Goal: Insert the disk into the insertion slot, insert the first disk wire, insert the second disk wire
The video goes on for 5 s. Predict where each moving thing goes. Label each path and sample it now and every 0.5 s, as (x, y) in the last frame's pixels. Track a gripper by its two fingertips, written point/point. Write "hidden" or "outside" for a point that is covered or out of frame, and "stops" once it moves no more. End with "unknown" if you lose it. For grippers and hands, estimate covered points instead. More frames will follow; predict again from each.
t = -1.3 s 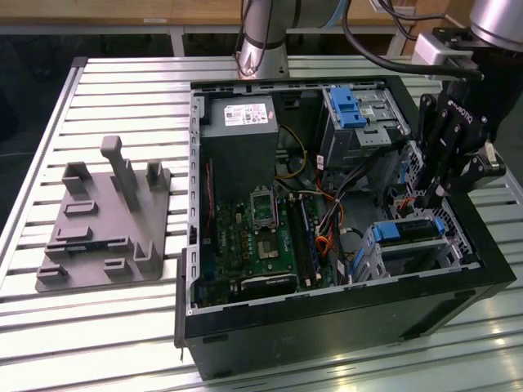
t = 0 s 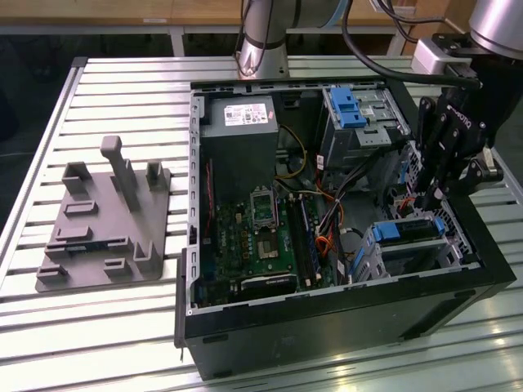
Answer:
gripper: (428, 176)/(439, 188) (429, 179)/(437, 187) (431, 181)/(435, 186) (431, 182)/(434, 185) (431, 183)/(434, 186) (431, 183)/(434, 186) (430, 184)/(432, 187) (430, 184)/(432, 187) (429, 183)/(432, 186) (432, 188)/(435, 191) (434, 190)/(436, 193)

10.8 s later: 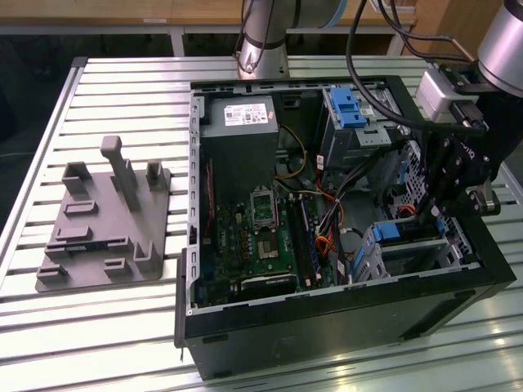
gripper: (434, 196)/(437, 200) (434, 197)/(436, 200) (433, 198)/(435, 202) (432, 198)/(435, 202) (432, 193)/(438, 200) (438, 183)/(444, 190) (440, 179)/(446, 187) (440, 179)/(446, 186) (439, 179)/(446, 186) (438, 177)/(444, 184) (436, 173)/(443, 180)

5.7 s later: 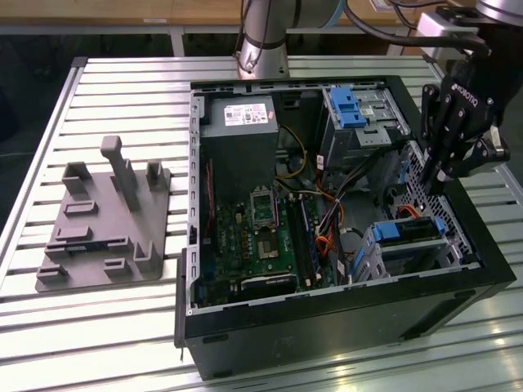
gripper: (434, 169)/(440, 175) (430, 166)/(439, 175) (427, 164)/(440, 176) (431, 169)/(445, 179) (427, 167)/(441, 176) (419, 163)/(432, 172) (414, 163)/(427, 172) (410, 166)/(423, 174) (407, 169)/(420, 177) (406, 169)/(419, 177) (402, 167)/(415, 175)

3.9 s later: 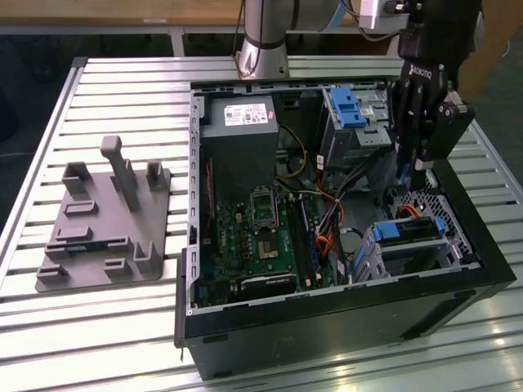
gripper: (407, 168)/(421, 176) (407, 170)/(420, 177) (402, 168)/(415, 175) (404, 168)/(417, 175) (403, 171)/(417, 178) (402, 173)/(416, 180) (404, 175)/(418, 182) (401, 177)/(416, 183) stops

